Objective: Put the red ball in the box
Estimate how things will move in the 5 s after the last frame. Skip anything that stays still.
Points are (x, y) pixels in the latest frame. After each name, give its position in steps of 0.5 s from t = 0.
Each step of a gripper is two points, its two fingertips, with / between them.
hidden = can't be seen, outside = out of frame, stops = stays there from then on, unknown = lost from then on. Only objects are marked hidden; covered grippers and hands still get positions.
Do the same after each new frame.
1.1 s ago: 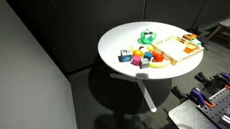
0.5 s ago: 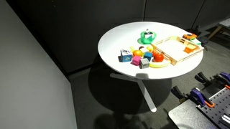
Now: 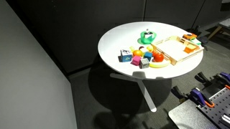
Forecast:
gripper: outside/(227, 10) (206, 7)/(196, 16) (182, 16)/(173, 23) (169, 25)/(160, 31) (167, 27)/(158, 33) (169, 29)/(161, 35) (173, 34)/(165, 40) (169, 39)/(161, 45) (167, 46)/(160, 51) (166, 49)/(159, 54) (166, 48)/(159, 54)

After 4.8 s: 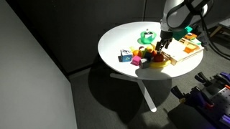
red ball: (158, 57) (158, 57) (158, 57) (158, 57) (158, 57) (159, 54) (164, 52) (169, 51) (177, 50) (183, 49) (182, 49)
gripper: (166, 48)/(159, 54) (166, 49)/(158, 54) (163, 51)/(155, 56) (161, 53)/(154, 58) (160, 54)/(155, 58) (161, 48)/(156, 52) (166, 41)/(159, 45) (174, 39)/(166, 42) (177, 37)/(166, 41) (179, 37)/(168, 41) (186, 34)/(174, 39)

